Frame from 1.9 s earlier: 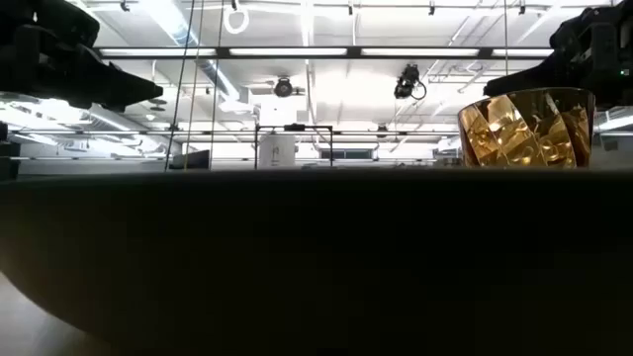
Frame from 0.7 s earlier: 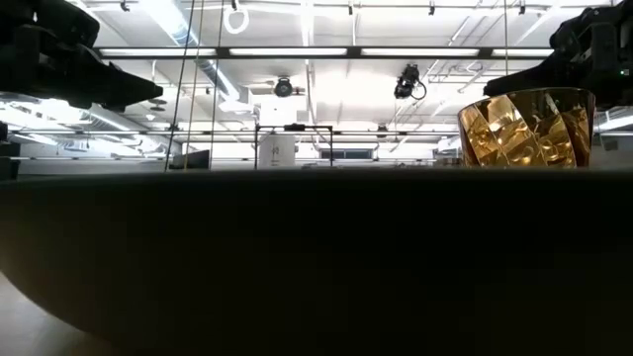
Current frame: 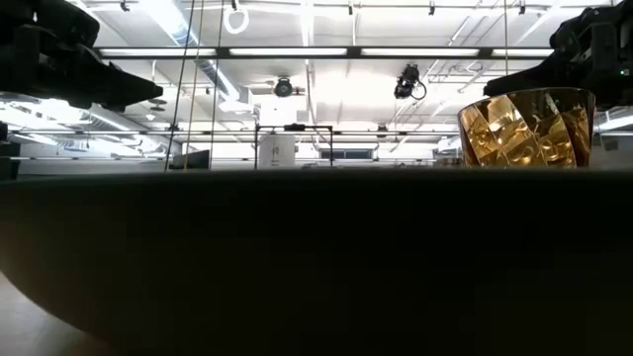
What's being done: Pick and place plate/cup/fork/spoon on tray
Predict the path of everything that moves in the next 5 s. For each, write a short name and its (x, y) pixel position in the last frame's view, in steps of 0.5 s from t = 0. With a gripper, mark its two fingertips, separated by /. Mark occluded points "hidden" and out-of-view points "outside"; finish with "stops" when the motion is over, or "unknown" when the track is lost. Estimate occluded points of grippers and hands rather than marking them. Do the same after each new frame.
robot's left gripper: (163, 91)/(155, 88) (163, 85)/(157, 71) (166, 51)/(157, 31) (200, 74)/(193, 56) (255, 62)/(252, 45) (323, 83)/(325, 69) (425, 89)/(433, 72) (467, 113)/(492, 84) (476, 128)/(497, 106) (469, 142)/(488, 123) (465, 145)/(477, 133)

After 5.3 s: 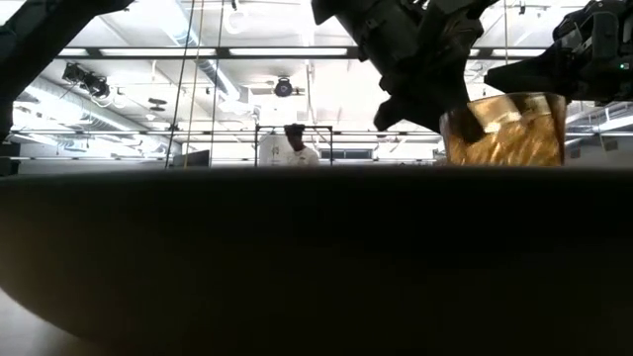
gold faceted cup: (504, 168) (470, 156) (431, 153) (431, 162) hidden hidden hidden hidden hidden hidden hidden
robot's left gripper: (472, 140)/(476, 137) (462, 97)/(463, 96) (415, 144)/(416, 143) (415, 151)/(416, 151) (391, 173)/(392, 172) (390, 170)/(398, 168) (365, 168)/(371, 167) (369, 199)/(375, 199) (390, 187)/(397, 187) (405, 194)/(412, 194) (399, 181)/(405, 179)

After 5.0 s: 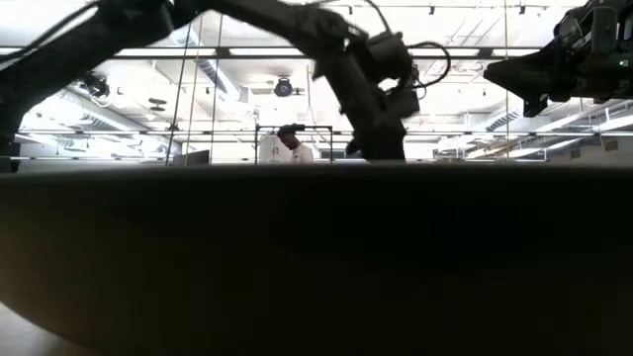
dark round plate: (326, 258) (326, 258) (326, 258) (326, 258) (326, 260) (328, 262) (368, 219) (418, 164) (416, 193) (415, 207) (414, 213)
robot's left gripper: (399, 181)/(405, 179) (329, 153)/(328, 143) (259, 141)/(259, 141) (210, 176)/(211, 173) (194, 231)/(209, 216) (215, 229)/(222, 223) (259, 203)/(260, 202) (343, 153)/(344, 153) (346, 194)/(347, 193) (349, 202)/(351, 202) (333, 205)/(343, 203)

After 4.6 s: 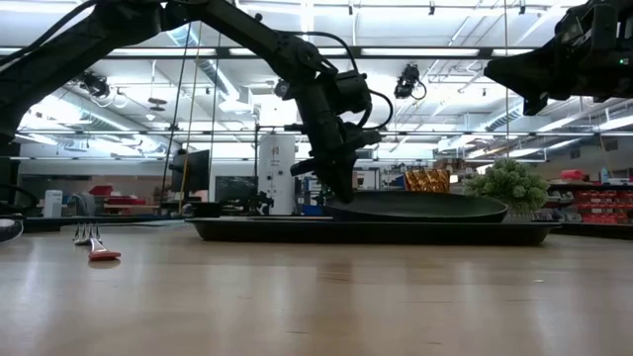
fork with red handle: (97, 245) (97, 245) (97, 245) (97, 245) (97, 245) (97, 245) (96, 245) (90, 246) (74, 234) (106, 183) (242, 181)
robot's left gripper: (348, 203)/(350, 202) (328, 199)/(338, 197) (261, 170)/(265, 170) (206, 182)/(208, 183) (133, 180)/(154, 183) (71, 211)/(105, 210) (58, 244)/(103, 245) (73, 252)/(94, 253) (82, 251)/(85, 252) (134, 179)/(136, 179) (264, 172)/(265, 171)

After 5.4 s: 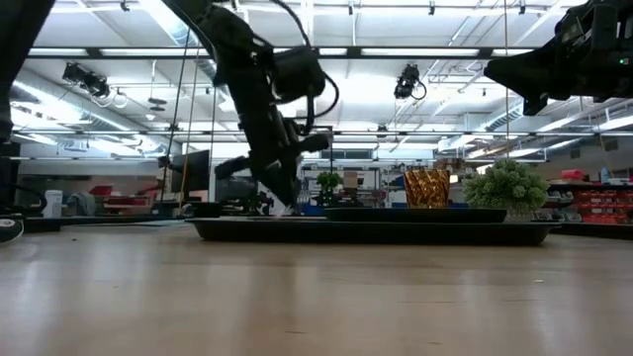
spoon with wooden handle: (4, 231) (4, 231) (4, 231) (4, 231) (4, 231) (4, 231) (4, 231) (16, 228) (44, 219) (191, 193) hidden
robot's left gripper: (294, 208)/(295, 208) (287, 227)/(296, 225) (261, 191)/(279, 184) (79, 169)/(92, 168) outside outside outside outside (34, 226)/(50, 225) (208, 186)/(217, 184) (247, 218)/(255, 217)

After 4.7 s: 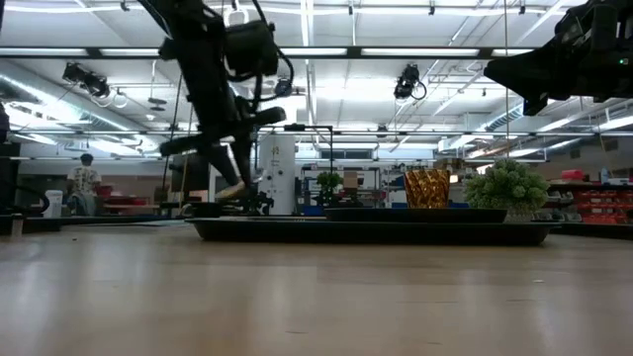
robot's left gripper: (240, 190)/(247, 188) (251, 231)/(259, 230) (255, 231)/(262, 229) (251, 230)/(264, 228) (255, 197)/(264, 196) (350, 82)/(352, 73) outside outside (154, 30)/(135, 15) (149, 77)/(131, 67) (150, 71)/(132, 60)

